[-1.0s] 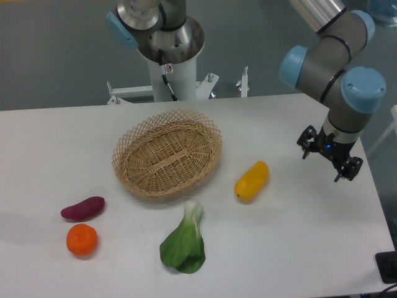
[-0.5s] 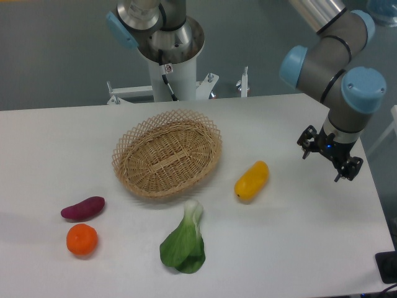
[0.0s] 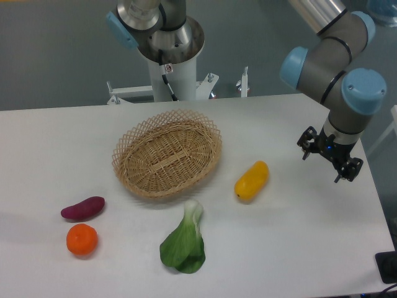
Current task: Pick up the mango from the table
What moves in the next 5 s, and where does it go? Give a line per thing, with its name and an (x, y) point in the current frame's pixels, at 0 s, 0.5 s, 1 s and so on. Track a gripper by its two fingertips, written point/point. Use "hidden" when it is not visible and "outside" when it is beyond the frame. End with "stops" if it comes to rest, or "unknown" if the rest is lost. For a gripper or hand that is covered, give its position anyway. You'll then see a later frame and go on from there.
yellow mango: (252, 181) (252, 181) (252, 181) (252, 181) (252, 181) (252, 181) (252, 181) (252, 181) (252, 181) (257, 183) (273, 185)
gripper: (336, 179)/(307, 158) (331, 180)/(302, 160) (330, 181)/(301, 162) (307, 180)/(279, 160) (288, 183)/(261, 163) (275, 186)/(249, 167) (267, 189)/(241, 170) (261, 190)/(236, 171) (258, 192)/(238, 178) (258, 192)/(245, 183) (282, 195)/(267, 186)

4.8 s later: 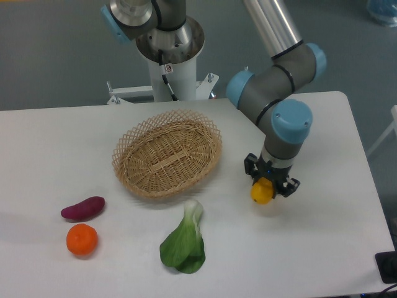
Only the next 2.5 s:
yellow mango: (267, 186) (285, 183) (304, 180) (313, 178) (314, 174) (313, 174)
gripper: (271, 195)/(257, 186) (302, 193)/(286, 185) (319, 188)/(302, 180) (320, 186)/(302, 178) (321, 183)/(305, 173) (319, 183)/(304, 173)

